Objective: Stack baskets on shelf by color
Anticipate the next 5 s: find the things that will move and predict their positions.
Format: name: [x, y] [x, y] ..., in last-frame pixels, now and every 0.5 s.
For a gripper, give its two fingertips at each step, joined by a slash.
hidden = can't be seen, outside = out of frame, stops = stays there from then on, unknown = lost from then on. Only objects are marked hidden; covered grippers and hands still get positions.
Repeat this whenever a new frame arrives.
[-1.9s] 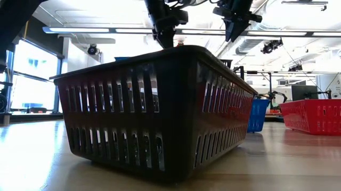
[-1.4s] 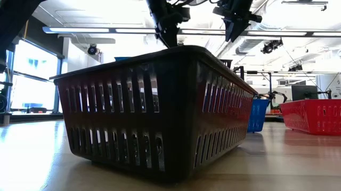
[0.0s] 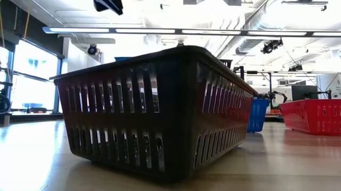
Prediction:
black plastic basket: hidden hidden hidden hidden hidden hidden hidden hidden [171, 43] [196, 20] [220, 19]
robot's left gripper: [121, 14]/[121, 11] outside outside outside outside outside outside outside outside outside [107, 0]/outside
robot's right gripper: outside outside/[183, 1] [176, 50]/[174, 54] [176, 98]/[174, 95] [173, 101]/[174, 99] [173, 111]/[174, 109] [173, 112]/[173, 112] [159, 69]/[159, 69] [172, 41]/[172, 41] [201, 18]/[201, 18] [224, 8]/[224, 8]

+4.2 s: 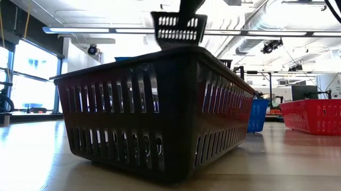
black plastic basket: [179, 33] [208, 11] [228, 24] [212, 41] [214, 48] [215, 54] [217, 56] [217, 61] [217, 65] [218, 69] [218, 70]
robot's left gripper: outside outside [115, 3]/[115, 0] [122, 9]/[123, 7] [123, 10]/[124, 7] [123, 10]/[124, 8] [123, 10]/[124, 8] [123, 10]/[124, 8] [123, 10]/[124, 7] [123, 9]/[123, 7] [123, 8]/[122, 2]
robot's right gripper: [181, 30]/[181, 30] [210, 9]/[210, 9] [229, 20]/[229, 20] [214, 41]/[214, 41] [215, 51]/[215, 51] [217, 53]/[217, 53] [218, 54]/[218, 54] [219, 55]/[218, 55] [217, 46]/[217, 46] [218, 33]/[220, 37] [226, 24]/[233, 29]

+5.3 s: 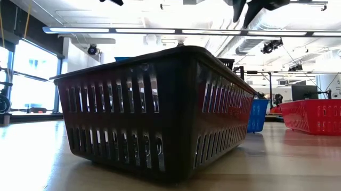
blue plastic basket: [246, 116] [246, 116] [246, 115] [246, 114] [239, 106] [205, 72] [188, 56] [182, 51] [175, 45] [167, 38] [161, 34]
robot's left gripper: [122, 5]/outside [123, 5]/outside [123, 5]/outside [123, 5]/outside [125, 7]/outside [129, 3]/outside [139, 2]/outside [156, 6]/[153, 0] [161, 22]/[158, 19] [160, 30]/[157, 29] [153, 31]/[153, 31]
robot's right gripper: [236, 24]/[244, 27] [245, 61]/[255, 63] [248, 93]/[258, 95] [257, 111]/[263, 112] [244, 102]/[244, 102] [214, 64]/[214, 64] [208, 57]/[208, 57] [201, 52]/[201, 52] [195, 48]/[195, 48] [186, 36]/[186, 36] [183, 27]/[183, 27]

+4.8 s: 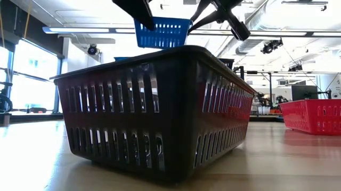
blue plastic basket: [163, 33] [158, 34] [147, 20] [142, 29] [137, 39] [134, 48] [133, 55] [132, 62] [132, 66] stops
robot's left gripper: [154, 32]/[154, 32] [145, 32]/[145, 32] [131, 14]/[131, 14] [125, 11]/[125, 11] [124, 27]/[124, 27] [126, 45]/[126, 45] [128, 51]/[128, 51] [129, 51]/[128, 50] [131, 34]/[130, 31] [129, 20]/[126, 16] [129, 17]/[124, 13]
robot's right gripper: [185, 30]/[185, 30] [179, 22]/[184, 29] outside/[187, 12] outside outside outside outside outside [249, 4]/[254, 19] [290, 34]/[303, 41] [322, 58]/outside

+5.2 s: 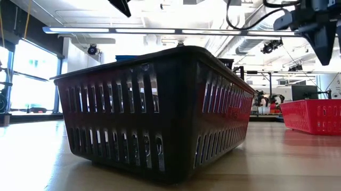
red plastic basket: [319, 117] [319, 117] [317, 117] [313, 116] [309, 116] [263, 73] [220, 63] [193, 47] [181, 39] [175, 34] [175, 36]
robot's left gripper: [129, 16]/[125, 12] [132, 14]/[127, 9] [135, 12]/[131, 7] [135, 8]/[131, 3] outside outside outside outside [169, 17]/[163, 15] [164, 32]/[160, 33] [162, 33]/[162, 33]
robot's right gripper: [330, 65]/outside [339, 68]/outside outside outside outside [280, 77]/[280, 77] [240, 64]/[240, 64] [216, 54]/[216, 54] [201, 48]/[201, 48] [197, 43]/[197, 43] [195, 41]/[195, 41]

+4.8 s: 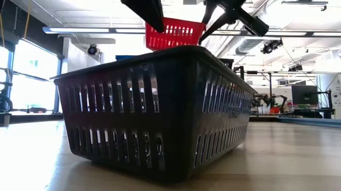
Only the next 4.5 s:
red plastic basket: [175, 35] [174, 37] [177, 42] [176, 28] [174, 29] [171, 34] [172, 44] [172, 56] [173, 57] hidden
robot's left gripper: [162, 33]/[162, 33] [161, 33]/[161, 33] [163, 37]/[163, 37] [166, 22]/[166, 22] [164, 18]/[164, 18] [162, 30]/[162, 30] [161, 42]/[161, 42] [164, 52]/[164, 52] [166, 52]/[166, 52] [166, 49]/[165, 48]
robot's right gripper: [196, 41]/[196, 41] [192, 44]/[197, 49] [201, 30]/[212, 38] [211, 9]/[219, 18] outside/[225, 5] outside/[226, 5] [219, 1]/[226, 9] [219, 1]/[226, 10] [219, 1]/[226, 10] [217, 5]/[225, 13]

